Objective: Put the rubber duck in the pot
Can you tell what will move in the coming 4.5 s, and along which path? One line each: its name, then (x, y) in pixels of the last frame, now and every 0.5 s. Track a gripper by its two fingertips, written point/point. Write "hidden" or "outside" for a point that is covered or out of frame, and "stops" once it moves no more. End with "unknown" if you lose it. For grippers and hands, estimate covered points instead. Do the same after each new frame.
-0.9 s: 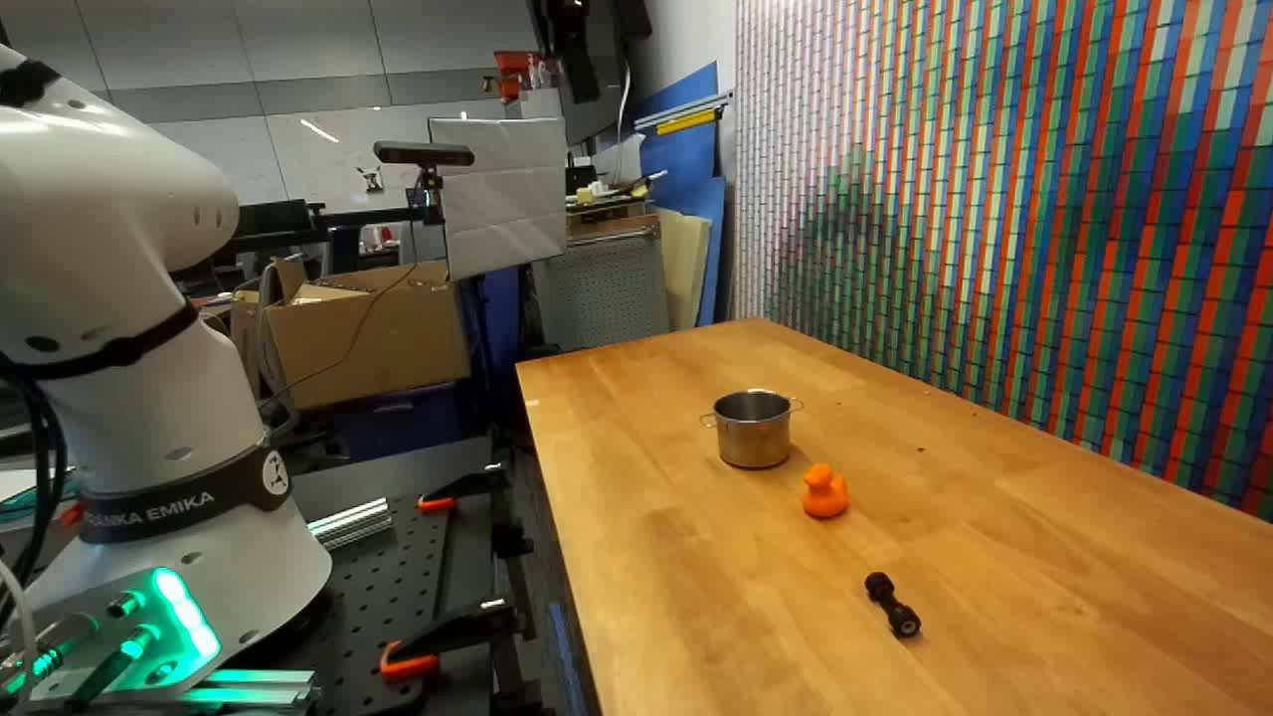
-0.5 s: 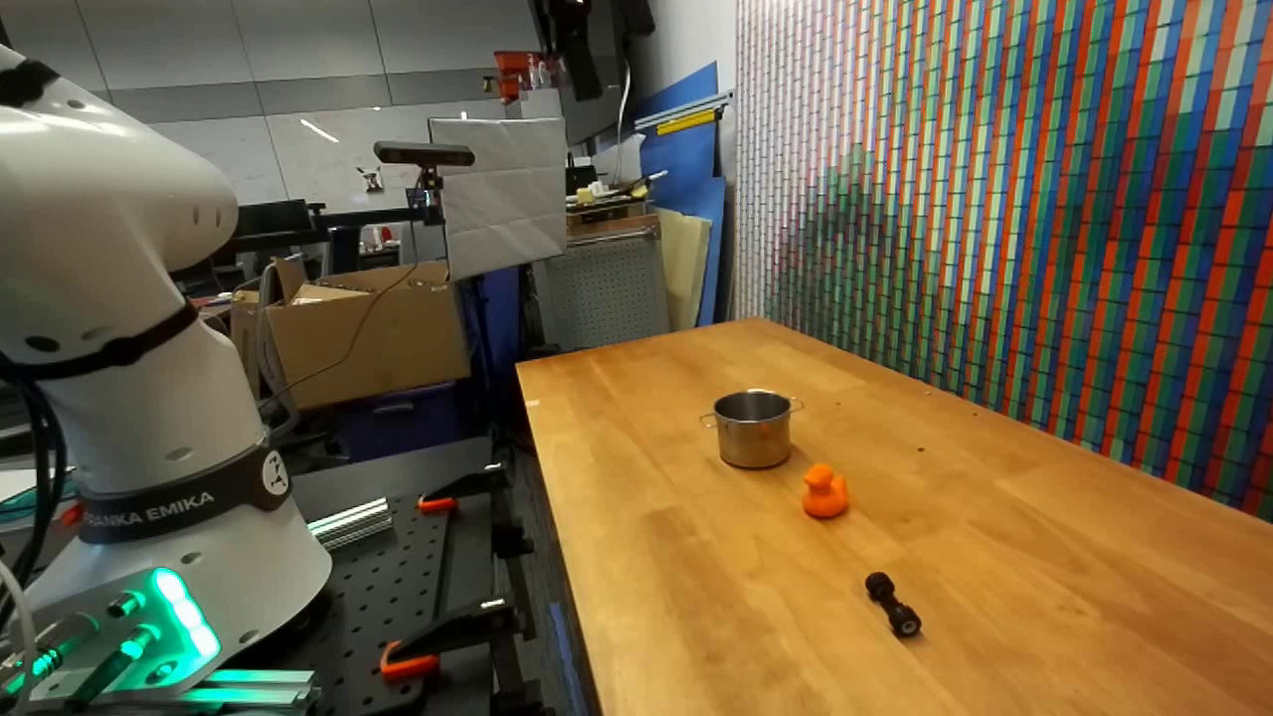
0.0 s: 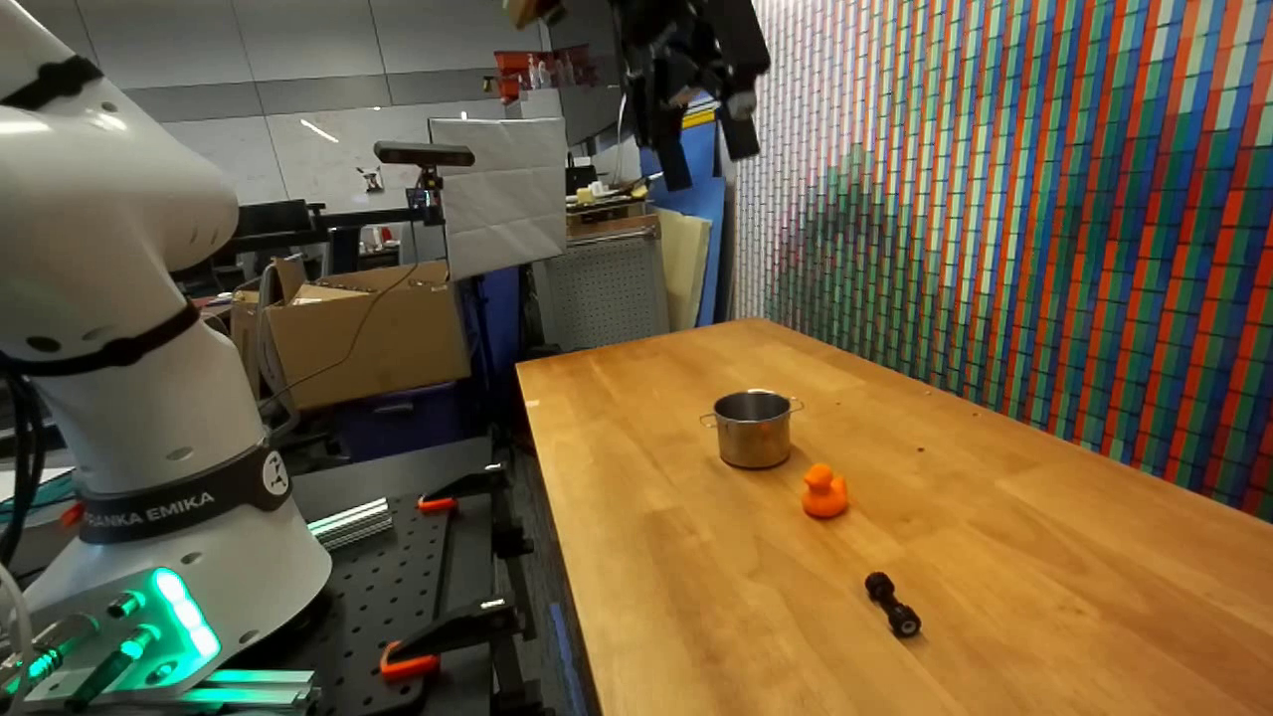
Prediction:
orange rubber duck: (825, 493) (825, 493) (825, 493) (825, 493) (825, 492) (826, 482) (818, 386) (752, 360) hidden hidden
gripper: (746, 155)/(684, 187) (812, 345)/(750, 336) (839, 443)/(781, 416) (844, 492)/(789, 458) (845, 519)/(801, 491) (842, 509)/(817, 495) (840, 402)/(816, 393) (762, 384)/(743, 374) (742, 394)/(728, 386) (773, 384)/(736, 365)

